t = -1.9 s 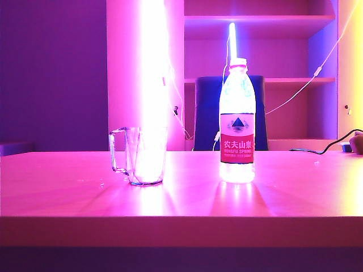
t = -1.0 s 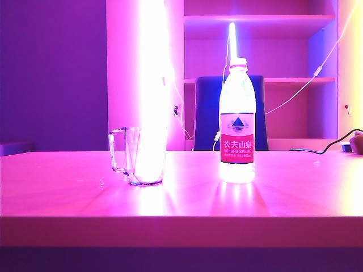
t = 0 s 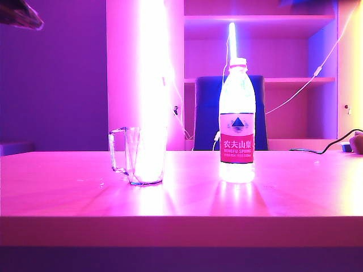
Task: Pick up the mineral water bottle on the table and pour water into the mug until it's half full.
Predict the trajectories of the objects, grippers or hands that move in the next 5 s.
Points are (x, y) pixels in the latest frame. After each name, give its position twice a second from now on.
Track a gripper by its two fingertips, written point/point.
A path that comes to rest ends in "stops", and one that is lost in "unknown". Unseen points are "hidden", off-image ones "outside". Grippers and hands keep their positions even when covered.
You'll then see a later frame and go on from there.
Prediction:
mineral water bottle with red label: (238, 122) (238, 122) (238, 122) (235, 122) (233, 122) (233, 122) (221, 111) (218, 102) (222, 106) (226, 106) (220, 103)
robot's left gripper: (37, 24)/(37, 24) (35, 16)/(35, 16) (30, 4)/(30, 4) (30, 5)/(30, 5) (30, 5)/(30, 5) (30, 5)/(30, 5) (28, 9)/(28, 9) (21, 14)/(21, 14) (15, 21)/(15, 21) (14, 24)/(14, 24) (11, 31)/(11, 31)
robot's right gripper: (282, 2)/(293, 9) (261, 83)/(301, 92) (234, 122)/(272, 127) (214, 129)/(249, 132) (211, 133)/(241, 135) (217, 135)/(235, 136) (216, 126)/(231, 117) (213, 120)/(222, 105) (227, 125)/(230, 107) (234, 121)/(234, 103) (230, 117)/(228, 98)

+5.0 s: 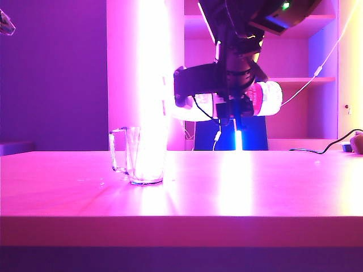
mineral water bottle with red label: (220, 103) (221, 101) (223, 99) (224, 99) (224, 98) (214, 97) (207, 93) (222, 98) (226, 118) (229, 121) (233, 122)
robot's left gripper: (11, 31)/(11, 31) (8, 35)/(8, 35) (6, 39)/(6, 39) (6, 39)/(6, 39) (6, 39)/(6, 39) (6, 38)/(6, 38) (6, 38)/(6, 38) (6, 38)/(6, 38) (14, 27)/(14, 27) (15, 26)/(15, 26) (13, 10)/(13, 10)
robot's right gripper: (230, 117)/(228, 99) (234, 114)/(231, 95) (236, 111)/(233, 93) (236, 111)/(233, 93) (236, 111)/(232, 92) (230, 111)/(227, 92) (207, 112)/(220, 98) (211, 110)/(229, 111) (211, 134)/(230, 135) (209, 150)/(241, 150) (215, 141)/(250, 140)

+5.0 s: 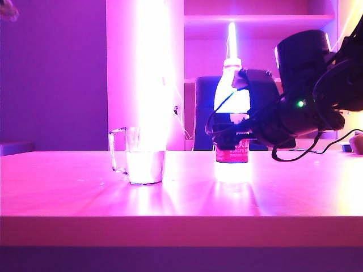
robot's left gripper: (14, 13)/(14, 13) outside outside outside outside outside outside outside stops
robot's right gripper: (215, 141)/(250, 141) (223, 136)/(260, 136) (243, 116)/(283, 116) (285, 52)/(314, 57) outside outside (353, 33)/(353, 33) (344, 20)/(344, 20) outside outside outside

